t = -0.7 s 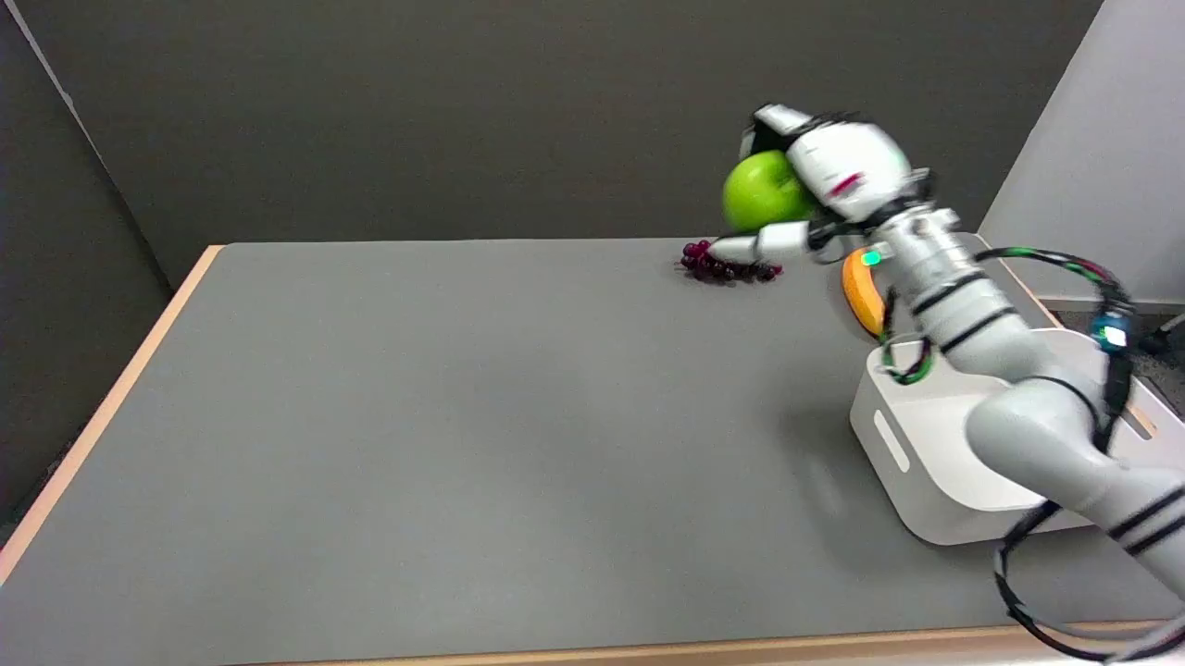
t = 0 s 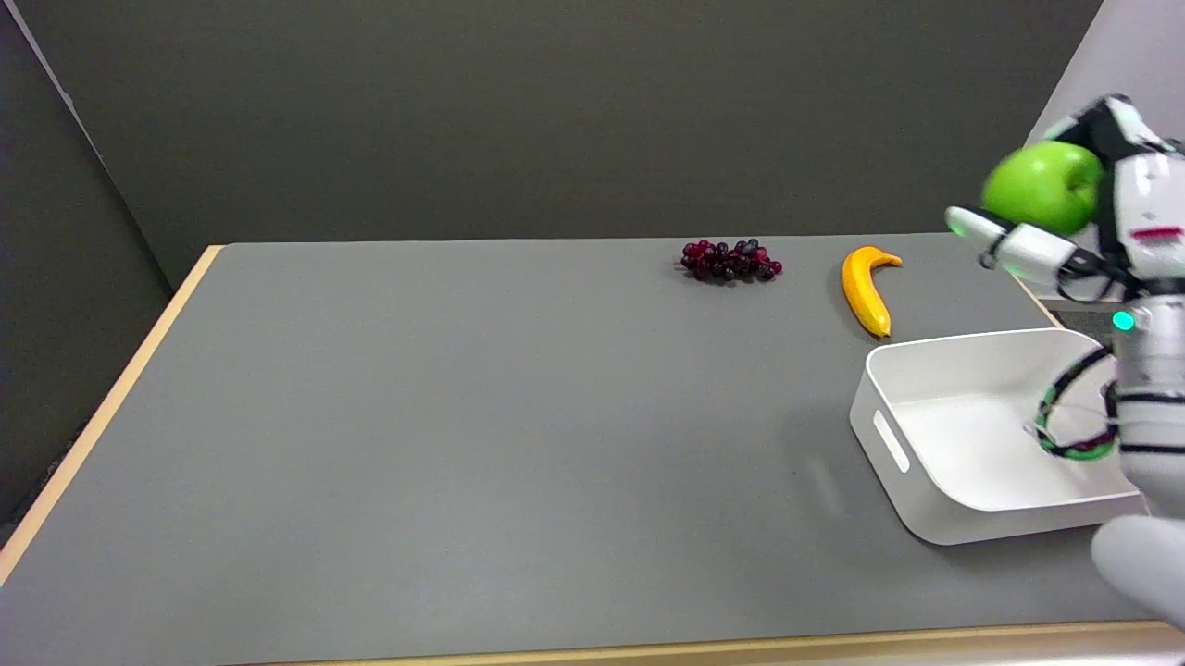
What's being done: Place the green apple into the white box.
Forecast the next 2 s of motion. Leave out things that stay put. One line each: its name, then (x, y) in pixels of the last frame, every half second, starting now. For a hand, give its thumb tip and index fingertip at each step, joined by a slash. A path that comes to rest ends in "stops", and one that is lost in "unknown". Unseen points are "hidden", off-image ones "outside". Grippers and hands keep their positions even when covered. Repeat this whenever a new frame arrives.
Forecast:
green apple: (1042, 191) (1108, 276) (1102, 335) (1100, 361) (1094, 459)
white robot hand: (950, 216)/(1037, 146) (1013, 286)/(1110, 235) (1018, 339)/(1112, 287) (1031, 333)/(1138, 249) (1022, 324)/(1155, 231)

